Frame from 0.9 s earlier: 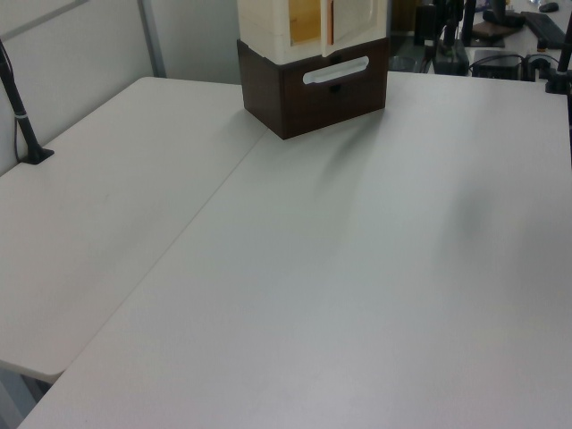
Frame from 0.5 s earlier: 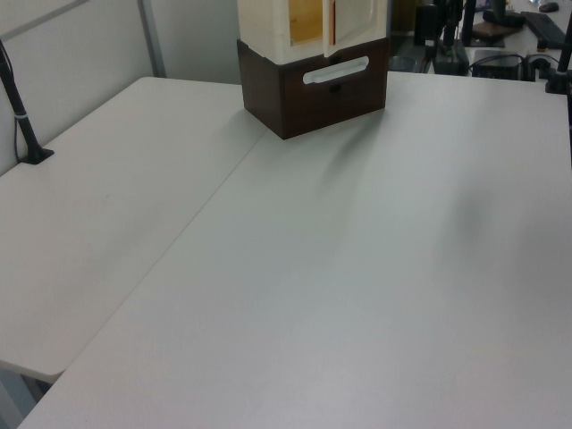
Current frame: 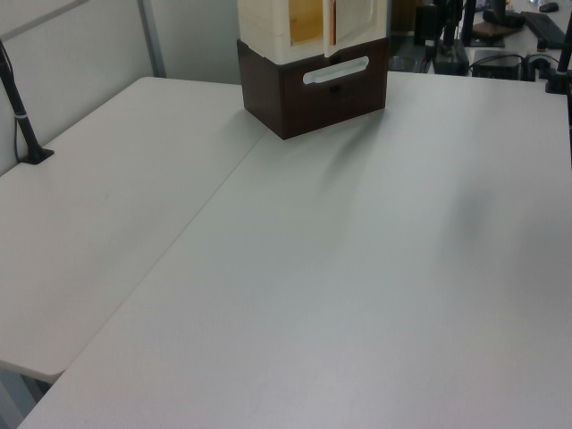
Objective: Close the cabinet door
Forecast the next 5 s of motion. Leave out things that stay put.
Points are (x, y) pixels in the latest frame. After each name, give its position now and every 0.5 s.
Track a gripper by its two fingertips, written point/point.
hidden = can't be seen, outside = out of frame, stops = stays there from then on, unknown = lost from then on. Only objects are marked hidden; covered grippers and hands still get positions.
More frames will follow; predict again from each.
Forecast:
gripper: (447, 47)/(431, 59) (447, 47)/(431, 59) (447, 48)/(431, 59) (446, 49)/(432, 60) (443, 54)/(434, 61) (442, 55)/(434, 62) (443, 55)/(436, 60) (442, 56)/(437, 60) (419, 48)/(417, 50) (372, 45)/(371, 46) (339, 32)/(338, 33)

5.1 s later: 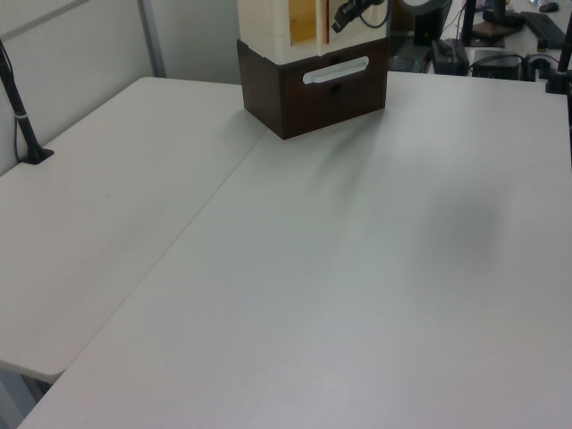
cream cabinet door with brown handle: (350, 22) (344, 22) (340, 20) stops
gripper: (335, 30)/(333, 31) (319, 23)/(317, 23) (311, 24)/(308, 25) (307, 25)/(305, 25) (305, 23)/(303, 24) (304, 20)/(302, 21) (306, 14)/(304, 14) (315, 16)/(312, 16) (354, 64)/(348, 65) (421, 71)/(405, 81) (439, 69)/(426, 81)

